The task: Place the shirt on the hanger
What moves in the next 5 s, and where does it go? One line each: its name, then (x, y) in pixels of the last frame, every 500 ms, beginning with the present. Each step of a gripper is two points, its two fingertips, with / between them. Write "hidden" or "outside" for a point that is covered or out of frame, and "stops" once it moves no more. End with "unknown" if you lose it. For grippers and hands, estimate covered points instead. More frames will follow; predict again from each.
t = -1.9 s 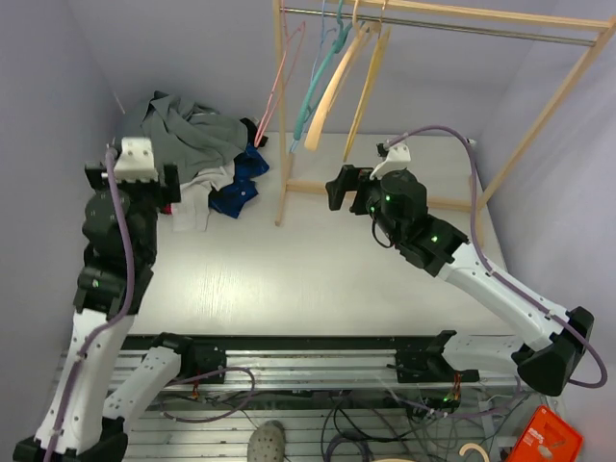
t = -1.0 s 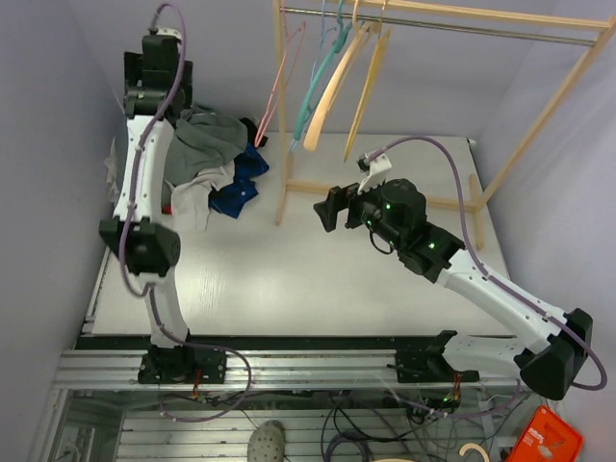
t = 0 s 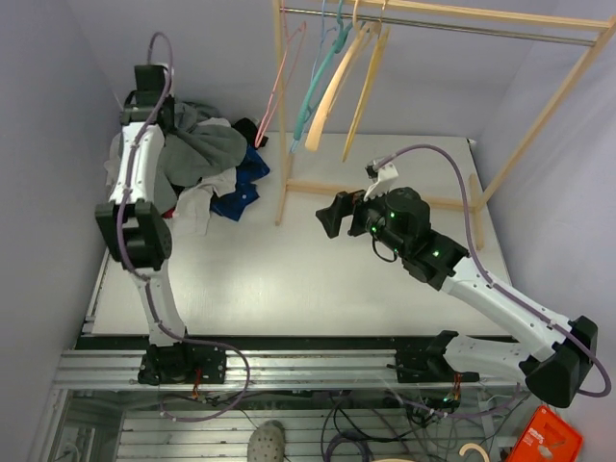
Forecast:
grey shirt: (183, 147) (181, 194) (210, 213) (254, 226) (239, 244) (231, 248) (231, 248) (231, 248) (231, 248) (226, 249) (211, 251)
robot's left gripper: (160, 125)/(160, 125) (159, 101)/(159, 101) (201, 159)/(201, 159) (225, 150)/(225, 150) (205, 195)/(213, 216) (184, 156)/(203, 186) (145, 156)/(182, 173) (150, 190)/(188, 196) (144, 211)/(180, 227) (174, 213)/(201, 240) (205, 202)/(228, 233)
robot's right gripper: (317, 212)/(349, 202) (316, 216)/(347, 206) (349, 211)/(382, 205) (355, 216)/(388, 210) (340, 228)/(372, 219) (331, 254)/(359, 229) (318, 296)/(324, 259) (314, 312)/(312, 277) (293, 310)/(291, 281) (282, 286)/(282, 285) (244, 219)/(245, 218)

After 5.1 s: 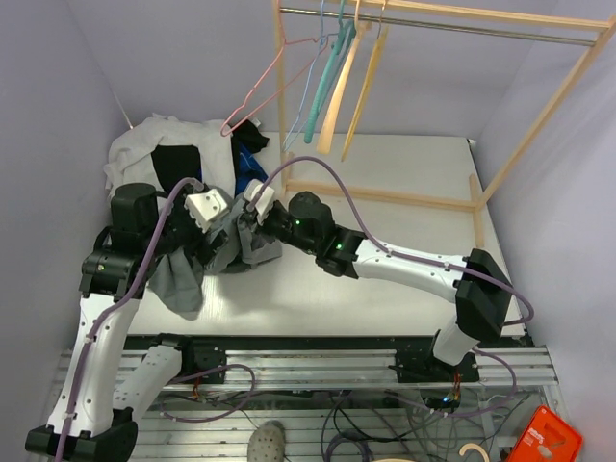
grey shirt: (207, 252) (206, 251) (205, 248) (203, 244) (199, 234) (216, 218) (266, 227) (294, 261) (271, 272) (267, 272) (272, 268)
robot's left gripper: (207, 207)/(230, 238) (214, 214)/(237, 241) (206, 207)/(238, 220) (206, 198)/(240, 202) (185, 146)/(222, 163) (101, 101)/(154, 105) (94, 92)/(146, 92) (26, 94)/(80, 84) outside/(5, 122) (76, 196)/(121, 193) (148, 217)/(184, 212)
robot's right gripper: (242, 214)/(243, 213) (238, 211)/(239, 210) (229, 188)/(231, 186) (227, 168)/(229, 167) (234, 155)/(236, 154) (254, 120)/(255, 119) (280, 86)/(283, 84) (207, 134)/(209, 132) (198, 180)/(199, 179) (196, 201)/(197, 200) (218, 167)/(219, 166)

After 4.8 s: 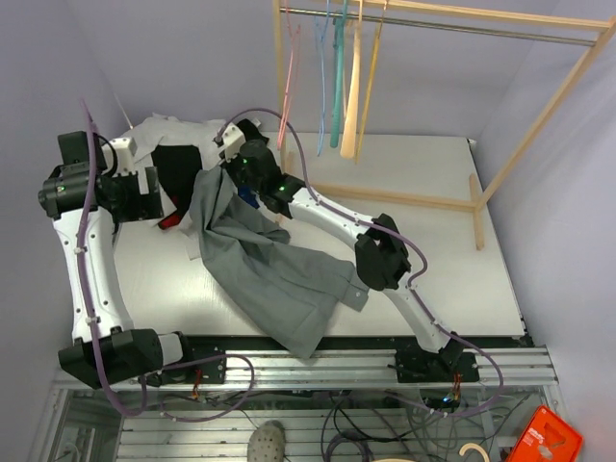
yellow plastic hanger: (371, 82) (372, 82) (372, 82) (374, 82) (376, 83) (378, 84) stops
robot's left gripper: (125, 218)/(164, 214) (168, 199)/(204, 195) (176, 208)/(211, 210) (197, 208)/(229, 214) (206, 205)/(227, 210) (205, 201)/(205, 201) (175, 203)/(175, 203) (177, 214)/(209, 215) (195, 202)/(205, 203) (215, 134)/(215, 134) (236, 161)/(236, 161)
robot's right gripper: (225, 166)/(226, 164) (203, 168)/(204, 167) (204, 164)/(205, 164) (204, 158)/(205, 158) (204, 162)/(205, 161) (202, 173)/(207, 171) (204, 162)/(224, 146) (224, 204)/(244, 183) (252, 226)/(273, 204) (282, 240)/(304, 214) (306, 220)/(332, 188)

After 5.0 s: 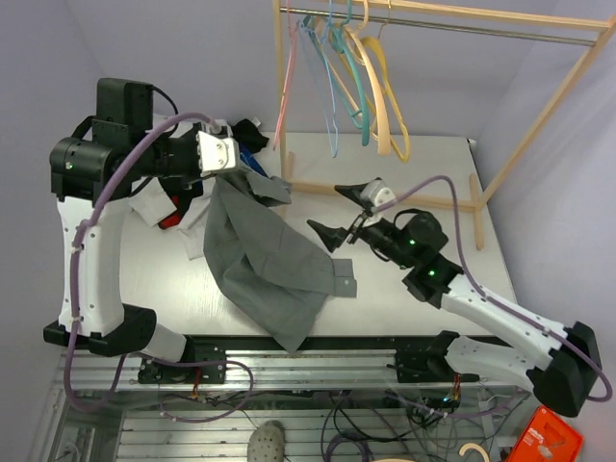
grey shirt: (269, 257) (270, 257) (269, 259) (269, 260) (271, 253) (268, 227) (260, 240) (259, 258) (258, 267) stops
yellow plastic hanger: (381, 86) (380, 86) (377, 85) (375, 84) (375, 83) (372, 82) (371, 82) stops
robot's left gripper: (236, 162)/(236, 162) (243, 171)/(243, 171) (241, 184)/(241, 184) (243, 184)/(243, 184) (227, 175)/(227, 175) (197, 134)/(197, 134) (192, 135)/(192, 135) (220, 256)/(220, 256) (233, 239)/(233, 239) (219, 222)/(219, 222) (206, 198)/(225, 215)
robot's right gripper: (308, 219)/(334, 187) (306, 238)/(326, 203) (294, 227)/(307, 191) (285, 228)/(288, 211) (296, 206)/(296, 204) (324, 174)/(325, 172) (328, 182)/(329, 180) (323, 276)/(323, 274) (307, 242)/(308, 241) (316, 241)/(319, 238) (313, 238)/(334, 221)

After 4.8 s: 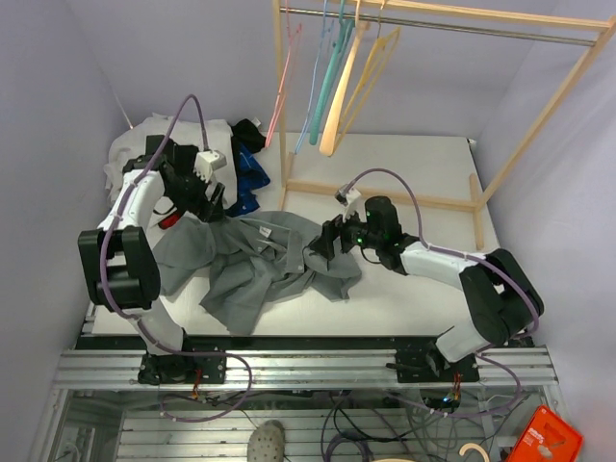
yellow plastic hanger: (370, 77) (370, 79) (371, 80) (362, 77) (364, 74) (381, 106) (379, 176) (356, 210) (364, 211) (370, 212) (361, 223)
robot's left gripper: (210, 204)/(226, 219) (191, 181)/(215, 193) (169, 175)/(200, 173) (168, 176)/(199, 173) (168, 176)/(199, 174) (167, 177)/(198, 177) (160, 180)/(192, 174) (189, 236)/(218, 226) (223, 255)/(251, 247) (222, 278)/(251, 266) (224, 247)/(250, 233)
robot's right gripper: (311, 245)/(329, 231) (335, 192)/(364, 178) (353, 114)/(388, 113) (329, 119)/(344, 119) (362, 115)/(364, 115) (394, 113)/(397, 114) (402, 210)/(404, 209) (394, 255)/(395, 254) (411, 244)/(412, 243) (428, 243)/(429, 242) (418, 250)/(419, 249)

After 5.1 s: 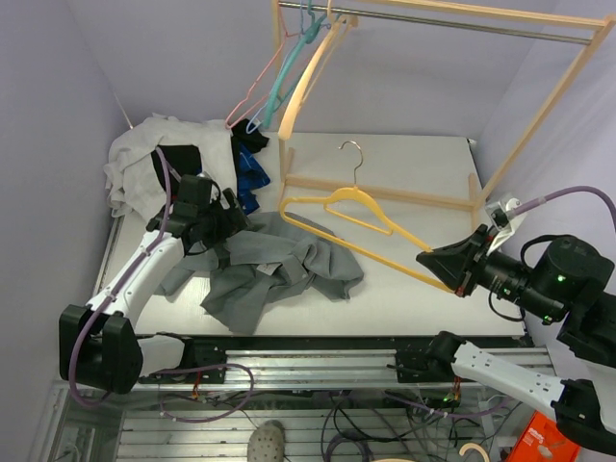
yellow plastic hanger: (359, 227) (373, 221) (375, 217) (352, 243) (347, 238) (342, 225) (326, 213) (319, 217) (309, 221) (308, 218) (314, 214)
robot's left gripper: (224, 239)/(250, 225) (223, 255)/(251, 243) (232, 268)/(259, 254) (246, 225)/(266, 215) (252, 212)/(272, 200) (249, 207)/(275, 193) (233, 208)/(258, 193) (228, 209)/(252, 192) (229, 223)/(253, 206) (224, 237)/(249, 219) (211, 239)/(236, 222)
robot's right gripper: (418, 254)/(419, 253) (439, 252)/(440, 250) (436, 250)/(438, 248) (422, 266)/(423, 265) (401, 263)/(402, 261) (390, 244)/(392, 243) (380, 236)/(381, 235) (363, 243)/(364, 241) (357, 235)/(359, 234) (348, 237)/(349, 235) (361, 229)/(362, 228)

